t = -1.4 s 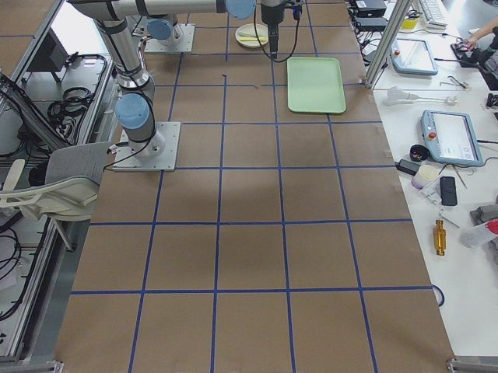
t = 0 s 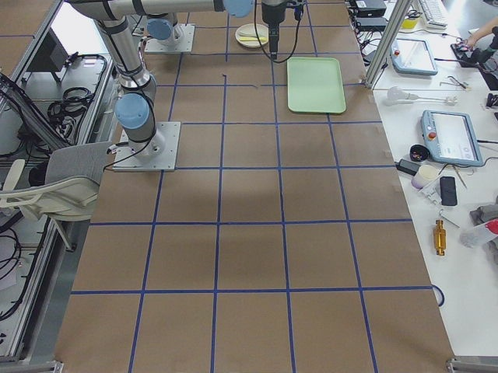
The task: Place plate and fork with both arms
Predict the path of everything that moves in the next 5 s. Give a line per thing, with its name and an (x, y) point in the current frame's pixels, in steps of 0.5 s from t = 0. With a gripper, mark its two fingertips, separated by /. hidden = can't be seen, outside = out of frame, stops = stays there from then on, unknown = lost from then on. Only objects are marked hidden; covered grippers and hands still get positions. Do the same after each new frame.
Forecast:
robot's left gripper: outside outside outside outside outside outside outside/(261, 0) (257, 10)/(256, 15) (254, 22)/(254, 27) (254, 26)/(253, 29) (253, 29)/(253, 29)

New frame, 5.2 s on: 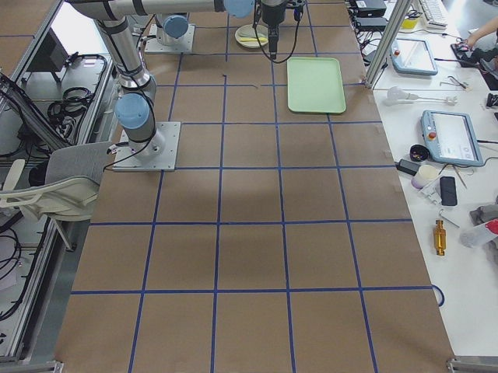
cream round plate: (253, 35) (262, 29) (273, 25) (287, 27) (306, 39) (312, 53) (312, 65) (313, 76) (312, 79) stops
yellow fork: (253, 39) (261, 33) (272, 29) (286, 31) (305, 44) (311, 58) (312, 69) (312, 80) stops
pale green spoon: (251, 34) (260, 28) (270, 25) (285, 28) (302, 40) (309, 54) (308, 65) (308, 76) stops
robot's left gripper: (253, 28)/(253, 28) (259, 21)/(259, 21) (268, 17)/(268, 17) (287, 16)/(287, 17) (303, 29)/(303, 29) (311, 47)/(311, 47) (311, 58)/(311, 58) (308, 66)/(309, 66) (304, 66)/(305, 68) (303, 43)/(306, 50) (295, 6)/(300, 12)

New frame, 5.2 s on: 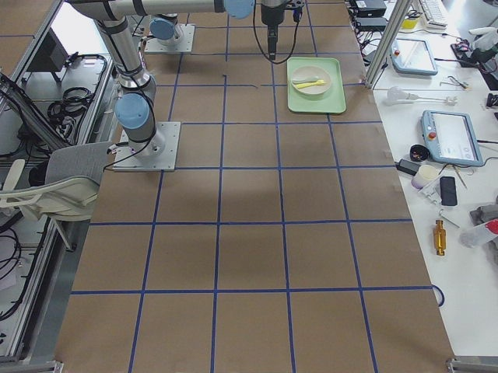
robot's left gripper: outside/(295, 2) outside outside outside outside outside outside outside outside stops
robot's right gripper: (273, 45)/(273, 59) (273, 45)/(272, 59) (272, 45)/(272, 59) (272, 45)/(272, 60) (271, 46)/(271, 60) (281, 58)/(282, 72) (300, 74)/(301, 87) (313, 80)/(314, 89) (313, 81)/(314, 88) (311, 81)/(312, 88) (308, 84)/(308, 90)

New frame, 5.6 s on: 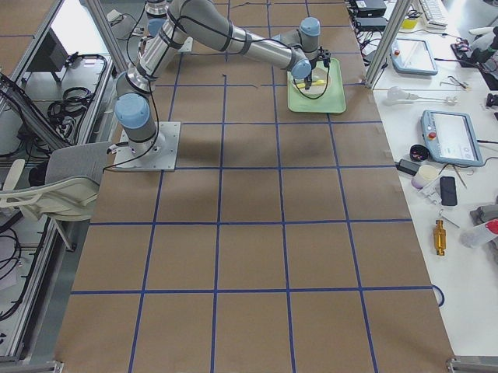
yellow fork: (310, 84) (310, 84) (310, 84) (311, 84) (315, 83) (314, 90) (311, 101) stops
robot's right gripper: (306, 83)/(307, 90) (306, 83)/(307, 89) (306, 84)/(306, 89) (306, 85)/(306, 88) (309, 80)/(310, 83) (314, 91)/(314, 94) (307, 99)/(306, 102) (307, 100)/(306, 104) (307, 93)/(306, 104) (301, 76)/(300, 88) (287, 53)/(285, 67)

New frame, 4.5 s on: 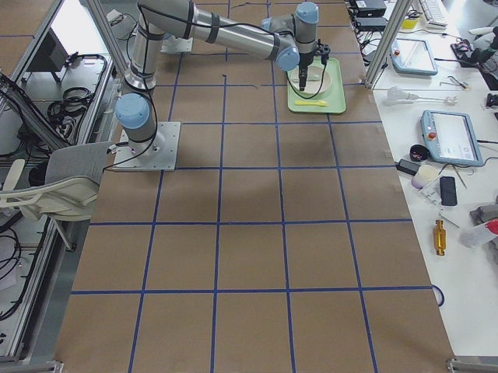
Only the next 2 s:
robot's right gripper: (302, 77)/(301, 90) (288, 55)/(287, 69) (276, 44)/(276, 58) (271, 43)/(272, 57) (277, 43)/(277, 58)

